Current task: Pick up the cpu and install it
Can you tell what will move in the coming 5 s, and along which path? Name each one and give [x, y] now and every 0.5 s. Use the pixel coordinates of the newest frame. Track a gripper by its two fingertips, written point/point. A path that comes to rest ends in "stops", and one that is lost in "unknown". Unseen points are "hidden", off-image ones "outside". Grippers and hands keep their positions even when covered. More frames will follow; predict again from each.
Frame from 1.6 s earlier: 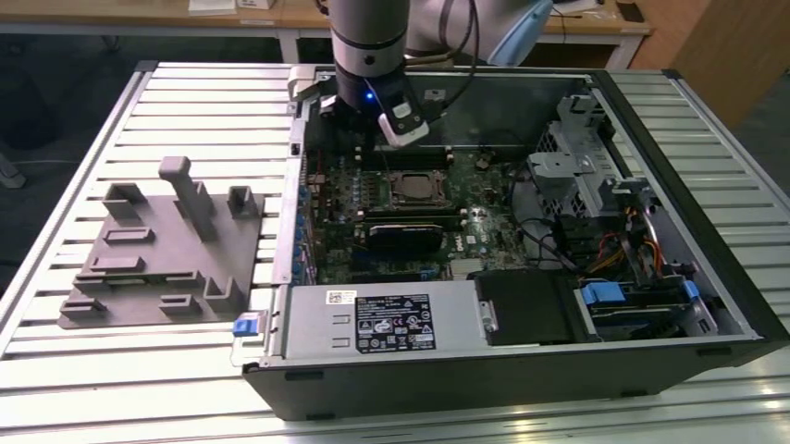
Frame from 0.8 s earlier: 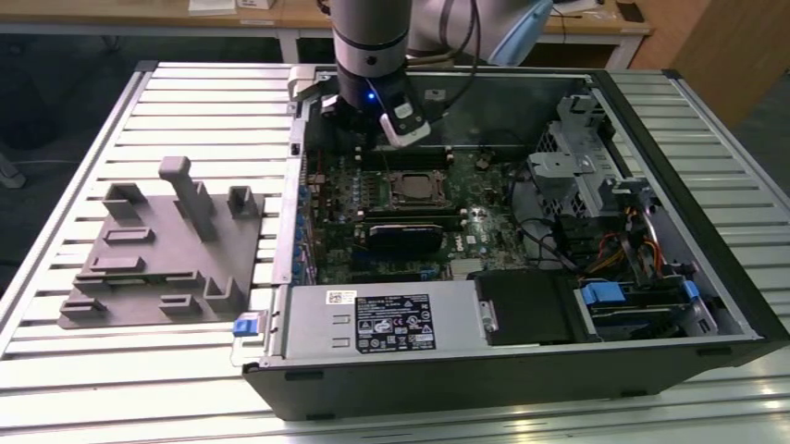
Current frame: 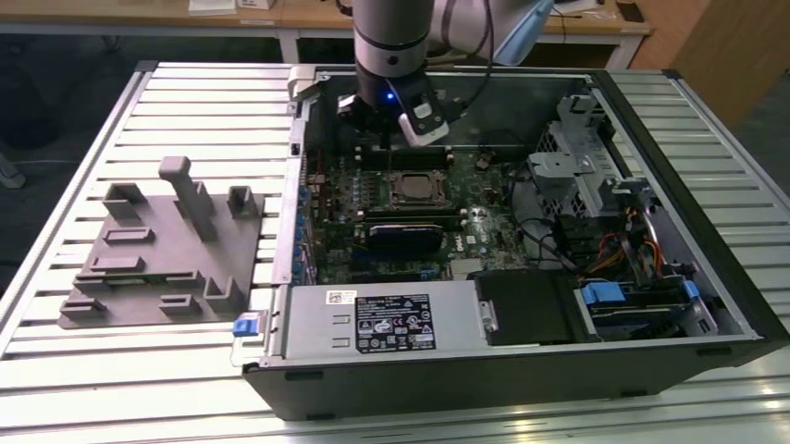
metal CPU socket lever: [389, 160] [401, 162] [411, 163] stops
gripper: [387, 151]/[387, 151] [397, 151]/[396, 151] [406, 151]/[405, 151] [408, 151]/[408, 151] [408, 151]/[408, 151] [410, 153]/[410, 153] [413, 155]/[412, 155] [415, 157]/[415, 157] [417, 158]/[417, 159] [421, 162]/[420, 162] [424, 164]/[423, 164]

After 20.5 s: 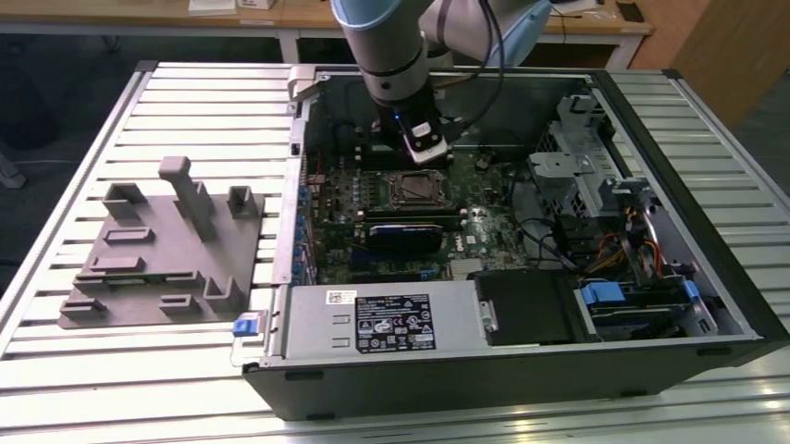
gripper: [425, 167]/[424, 167] [425, 163]/[425, 163] [425, 161]/[425, 160] [426, 161]/[425, 161] [425, 161]/[425, 161] [424, 165]/[424, 165] [424, 169]/[423, 169] [422, 174]/[422, 174] [422, 178]/[422, 178] [422, 182]/[422, 182] [422, 187]/[422, 187]

